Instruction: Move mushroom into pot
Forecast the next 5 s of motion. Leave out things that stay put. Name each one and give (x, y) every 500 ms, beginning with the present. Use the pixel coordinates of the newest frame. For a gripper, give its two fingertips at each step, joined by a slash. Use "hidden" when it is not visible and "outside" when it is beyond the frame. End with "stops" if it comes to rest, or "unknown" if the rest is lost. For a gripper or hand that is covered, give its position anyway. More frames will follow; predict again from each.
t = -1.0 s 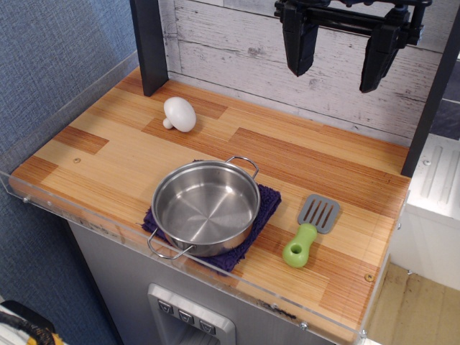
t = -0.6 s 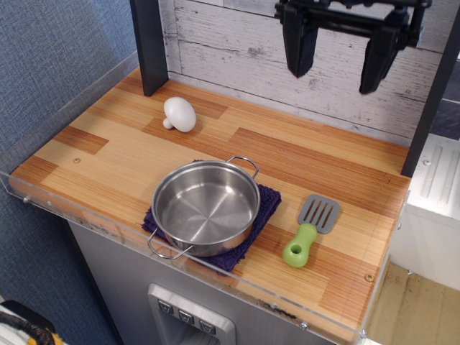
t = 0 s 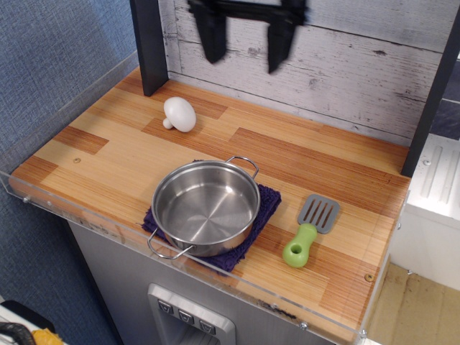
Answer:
white toy mushroom: (179, 115) (179, 115) (179, 115) (180, 115) (184, 117) (184, 116) (184, 115) (183, 116) (173, 122) (172, 121) (167, 116)
black robot gripper: (213, 62)/(272, 72) (136, 41)/(187, 53) (135, 55)/(183, 66) (158, 96)/(204, 101) (157, 123)/(201, 127) (152, 129)/(196, 134) (148, 136)/(192, 142) (149, 127)/(193, 134) (155, 134)/(195, 139) (156, 133)/(193, 138) (149, 127)/(188, 133)

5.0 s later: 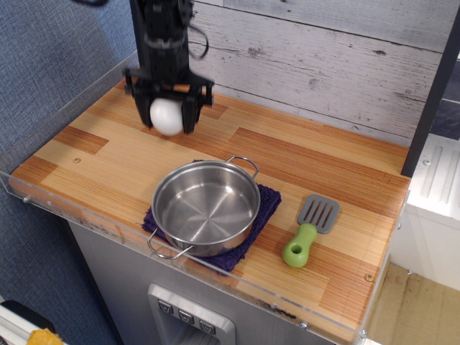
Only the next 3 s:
white toy mushroom: (167, 116) (212, 79) (270, 168) (221, 175) (172, 183) (196, 193) (200, 222)
black robot gripper: (149, 127)/(188, 133) (190, 94)/(238, 99) (243, 180)/(297, 195) (196, 186)/(249, 199) (149, 193)/(202, 203) (171, 196)/(225, 207) (169, 180)/(225, 192)

